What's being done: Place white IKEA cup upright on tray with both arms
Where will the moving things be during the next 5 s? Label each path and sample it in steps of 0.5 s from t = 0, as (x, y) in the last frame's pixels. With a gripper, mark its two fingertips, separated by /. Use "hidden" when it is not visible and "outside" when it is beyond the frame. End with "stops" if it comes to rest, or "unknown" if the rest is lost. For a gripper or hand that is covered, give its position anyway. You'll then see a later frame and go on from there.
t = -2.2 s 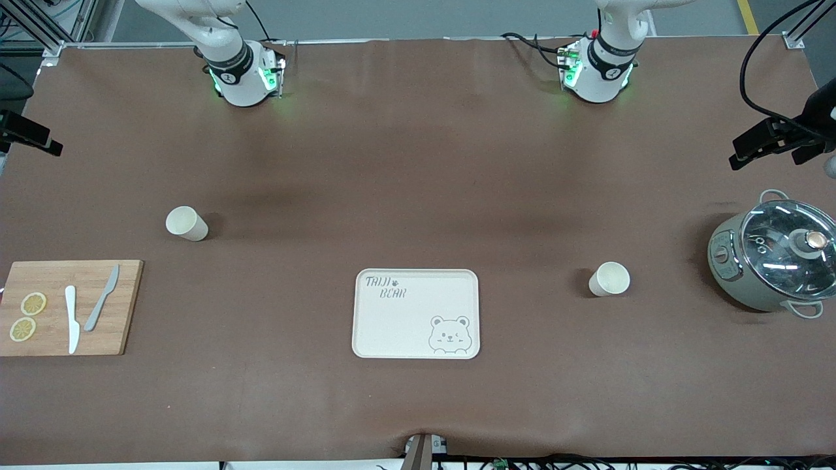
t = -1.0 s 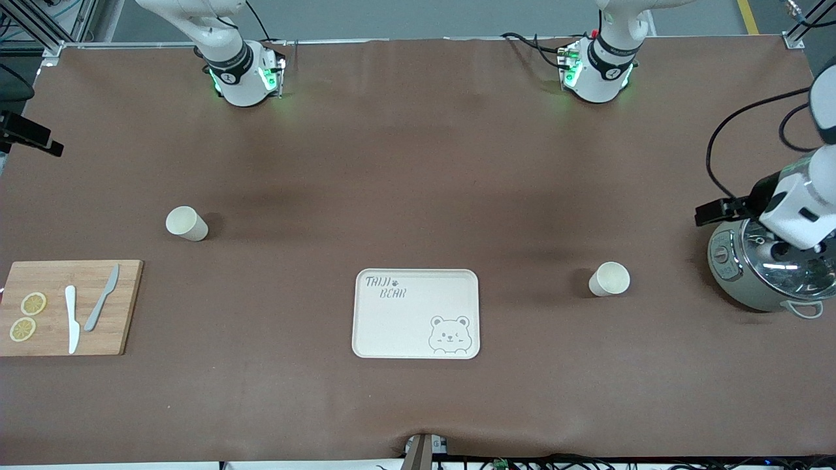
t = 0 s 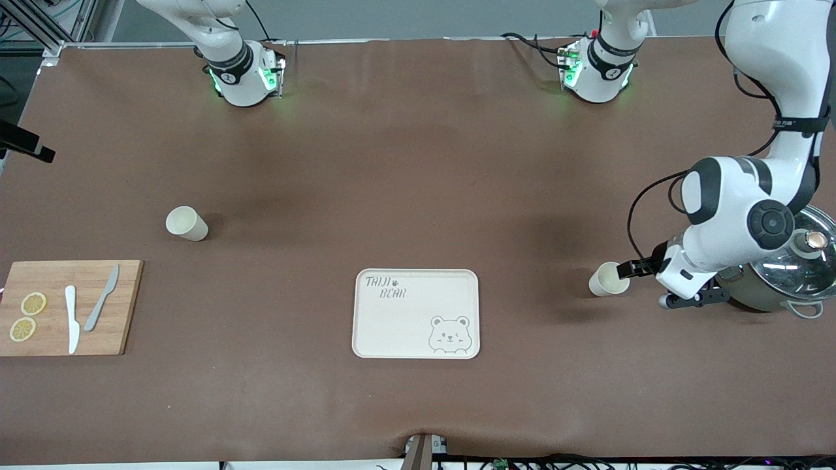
white cup: (609, 279) (609, 279) (606, 280) (598, 283) (565, 287) (521, 293) (485, 298) (456, 299) stops
robot's left gripper: (621, 275)/(654, 271) (613, 282)/(635, 279) (616, 281)/(622, 280) (611, 284)/(613, 283) (584, 287)/(585, 286) (532, 292)/(533, 291) (495, 303)/(496, 303) (465, 296)/(466, 296) (457, 305)/(476, 299) (469, 300)/(506, 287) (511, 289)/(551, 276)
robot's right gripper: (7, 154)/(52, 158) (1, 162)/(49, 160) (2, 181)/(50, 179) (41, 222)/(83, 222) (67, 228)/(106, 228) (124, 230)/(158, 230) (127, 223)/(158, 226) (141, 220)/(171, 223) (157, 217)/(179, 218) (176, 215)/(177, 215) (164, 227)/(165, 227)

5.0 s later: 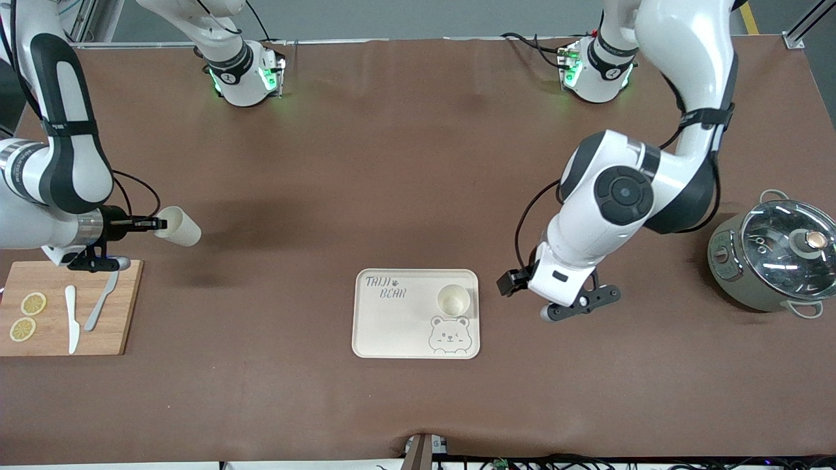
white cup: (178, 227) (228, 262) (281, 285) (329, 291) (372, 294) (380, 299) stops
robot's left gripper: (508, 292)/(548, 279) (574, 272)/(619, 261) (640, 266)/(686, 254) (700, 239)/(749, 228) (725, 224)/(775, 211) (726, 199)/(778, 187) (735, 181)/(787, 169) (741, 168)/(794, 156) (756, 176)/(807, 163) (724, 167)/(777, 160) (719, 156)/(773, 151)
robot's right gripper: (163, 224)/(165, 224) (215, 262)/(216, 262) (271, 277)/(272, 277) (332, 285)/(333, 286) (367, 286)/(368, 287) (369, 283)/(378, 292) (345, 269)/(371, 293) (290, 266)/(319, 292) (201, 237)/(239, 256) (136, 200)/(179, 212) (62, 180)/(110, 178)

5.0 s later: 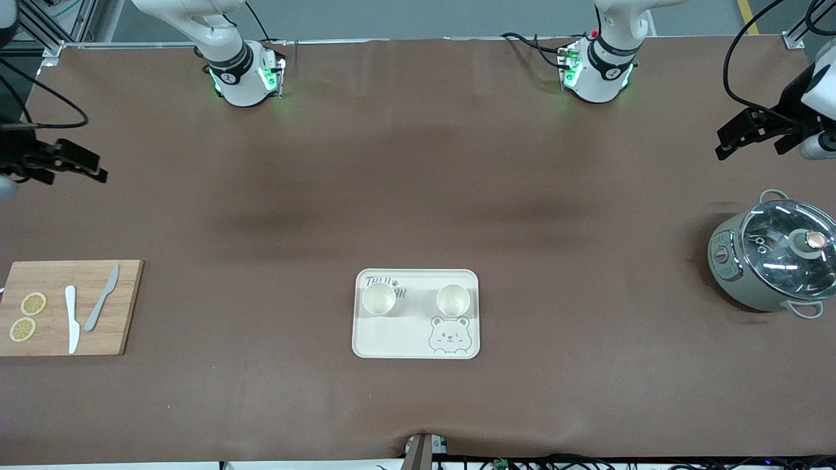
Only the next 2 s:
robot's right gripper: (57, 180)/(105, 178) (5, 148)/(58, 145) (15, 144)/(67, 141) stops

